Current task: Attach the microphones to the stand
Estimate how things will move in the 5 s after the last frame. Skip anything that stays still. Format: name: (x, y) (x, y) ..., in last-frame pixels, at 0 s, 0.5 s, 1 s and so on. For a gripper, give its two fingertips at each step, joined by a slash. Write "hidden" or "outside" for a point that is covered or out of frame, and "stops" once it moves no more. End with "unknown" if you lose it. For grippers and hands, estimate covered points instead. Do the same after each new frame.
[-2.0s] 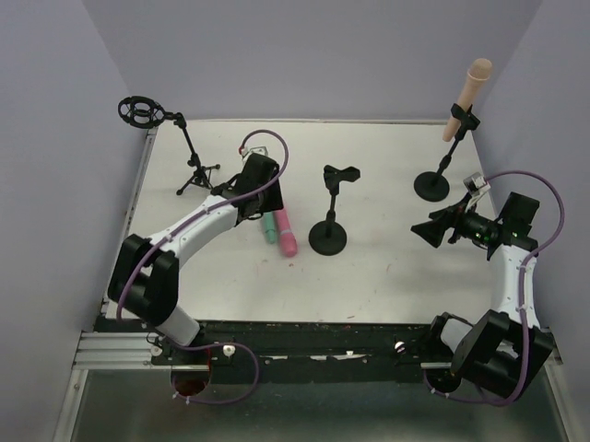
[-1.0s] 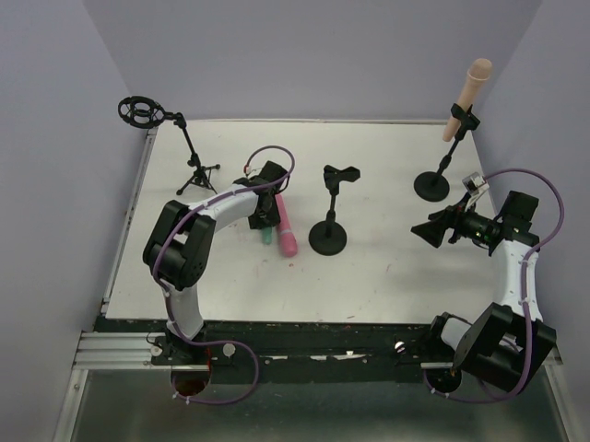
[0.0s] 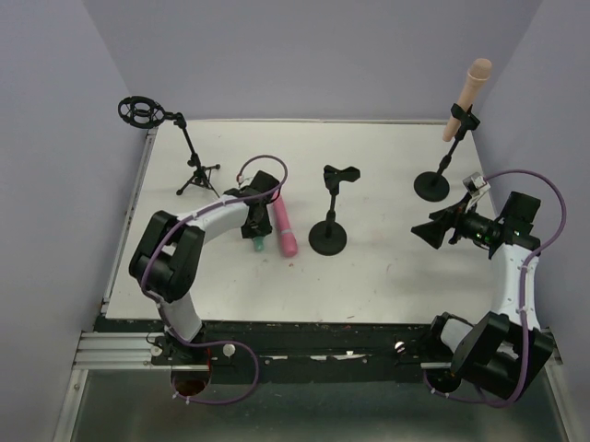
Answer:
green microphone: (257, 218) (271, 208) (299, 194) (356, 187) (414, 185) (429, 183) (427, 179) (414, 162) (394, 158) (386, 159) (377, 159)
robot's left gripper: (254, 235)/(263, 233) (245, 221)/(255, 220) (278, 218)/(286, 226) (363, 215)/(368, 225) (400, 216)/(406, 226) (408, 215)/(414, 224) (401, 209)/(415, 232) (293, 181)/(311, 214) (306, 181)/(316, 214) (326, 160)/(332, 193) (332, 168)/(336, 193)
robot's right gripper: (413, 227)/(430, 215) (413, 228)/(429, 214) (422, 217)/(438, 194) (413, 208)/(422, 178) (416, 194)/(418, 171) (415, 189)/(415, 173) (414, 179)/(414, 171) (398, 159)/(401, 151) (381, 164)/(384, 153) (369, 167)/(371, 155) (359, 168)/(360, 156)

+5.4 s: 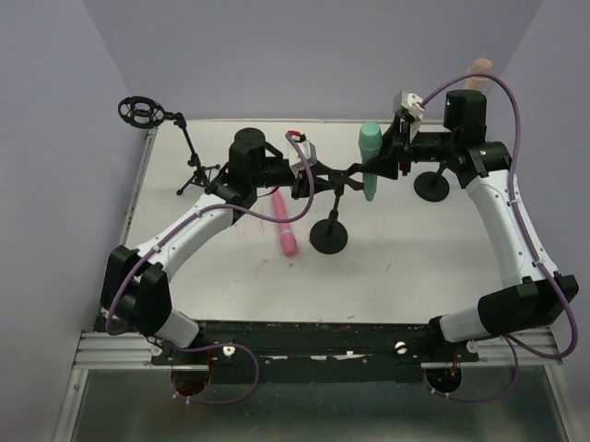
green microphone: (371, 159) (365, 163) (358, 168) (356, 168) (355, 167) (354, 166) (353, 163) stops
robot's left gripper: (335, 175)/(336, 184) (336, 178)/(336, 182) (336, 178)/(337, 183) (335, 176)/(337, 186) (328, 165)/(336, 195) (286, 184)/(302, 216) (247, 221)/(270, 248) stops
robot's right gripper: (358, 168)/(360, 155) (355, 171)/(356, 158) (346, 179)/(346, 166) (345, 179)/(345, 164) (344, 189)/(344, 159) (355, 199)/(356, 164) (353, 195)/(351, 159) (358, 192)/(358, 158) (362, 193)/(361, 159) (362, 183)/(367, 153) (353, 188)/(359, 161)

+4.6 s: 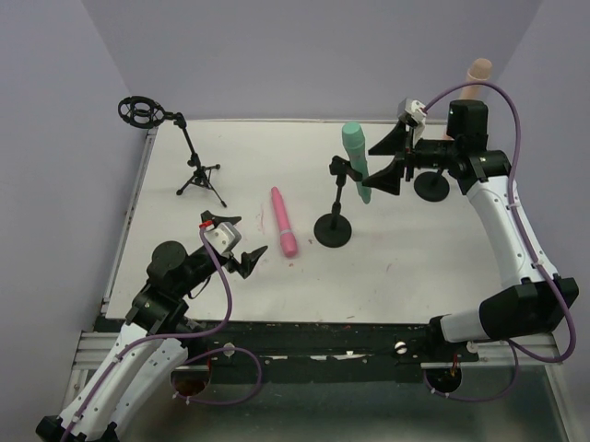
green microphone: (357, 161) (357, 161) (357, 161) (378, 158) (440, 145) (466, 148) (492, 151) (499, 155) (506, 159) (512, 162) (513, 159)
black round-base microphone stand: (336, 203) (336, 203) (336, 203) (353, 201) (412, 182) (437, 187) (462, 191) (464, 192) (466, 194) stops
robot's left gripper: (243, 219)/(267, 245) (243, 219)/(267, 245) (243, 218)/(267, 244) (243, 218)/(267, 244) (241, 218)/(265, 244) (240, 218)/(264, 244) (239, 218)/(264, 244) (238, 218)/(263, 245) (237, 218)/(262, 245) (235, 216)/(262, 238) (204, 211)/(235, 213)
robot's right gripper: (362, 182)/(368, 153) (351, 188)/(356, 162) (345, 179)/(349, 164) (355, 177)/(359, 163) (433, 150)/(447, 141) (473, 153)/(489, 149) (474, 156)/(489, 151) (475, 157)/(506, 150) (499, 117)/(542, 103) (429, 107)/(454, 82) (342, 222)/(348, 197)

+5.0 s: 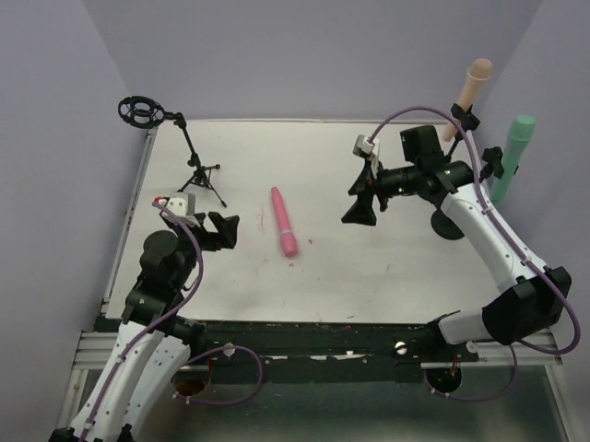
black tripod stand with ring mount: (178, 149) (178, 149) (179, 149) (180, 148) (194, 151) (258, 160) (300, 175) (321, 186) (325, 189) stops
robot's left gripper: (207, 213)/(238, 215) (186, 167)/(216, 167) (182, 143)/(211, 147) (187, 132)/(198, 133) (196, 131)/(197, 131) (266, 140)/(267, 140) (336, 181)/(337, 181) (340, 180)/(347, 186) (322, 180)/(344, 199) (292, 206)/(316, 227) (271, 218)/(297, 212)
robot's right gripper: (342, 218)/(349, 192) (342, 250)/(346, 224) (342, 250)/(346, 223) (342, 250)/(346, 223) (344, 250)/(348, 222) (361, 236)/(368, 210) (376, 228)/(388, 205) stops

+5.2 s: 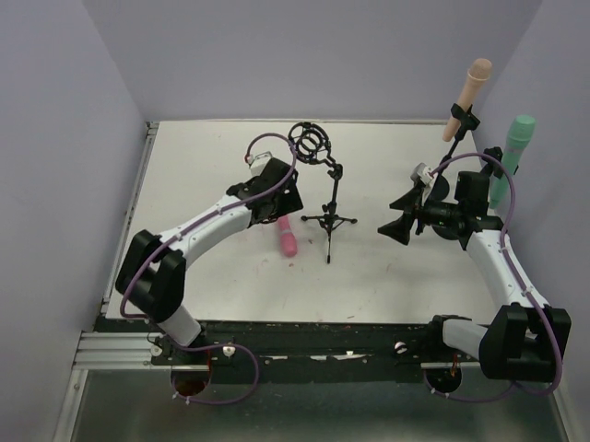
pink microphone: (284, 222) (282, 223) (279, 225) (275, 229) (276, 241) (288, 258) (314, 276) (330, 286) (332, 286) (335, 266) (337, 237)
robot's left gripper: (269, 214)/(296, 205) (269, 231)/(288, 226) (270, 237)/(289, 233) (270, 242)/(285, 240) (265, 262)/(278, 262) (274, 281)/(286, 282) (292, 308)/(301, 313) (316, 299)/(325, 307) (317, 295)/(326, 303) (300, 247)/(319, 266) (268, 229)/(283, 245)
robot's right gripper: (379, 228)/(390, 206) (379, 228)/(390, 205) (379, 228)/(391, 205) (379, 228)/(390, 205) (380, 230)/(390, 206) (384, 259)/(384, 226) (367, 280)/(353, 243) (366, 289)/(350, 256) (359, 286)/(353, 273) (361, 290)/(354, 277) (362, 254)/(359, 242)

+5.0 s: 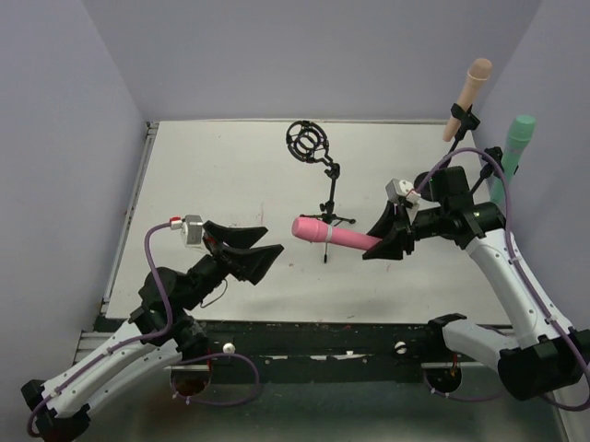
pink microphone: (337, 237) (332, 211) (332, 208) (332, 210) (332, 212) (333, 214) (333, 214) (333, 214) (334, 211) (326, 211) (314, 213)
robot's left gripper: (268, 229)/(282, 246) (313, 213)/(325, 229) (330, 204)/(340, 214) (329, 200)/(339, 207) (330, 201)/(339, 206) (332, 200)/(342, 205) (335, 201)/(343, 205) (333, 201)/(344, 208) (332, 201)/(341, 208) (333, 202)/(341, 208) (288, 182)/(301, 191)
robot's right gripper: (362, 255)/(360, 243) (356, 235)/(353, 225) (356, 237)/(353, 227) (356, 239)/(352, 230) (356, 240)/(353, 230) (357, 241)/(353, 231) (357, 241)/(353, 232) (357, 241)/(353, 232) (357, 238)/(354, 229) (360, 246)/(351, 224) (368, 245)/(367, 217)

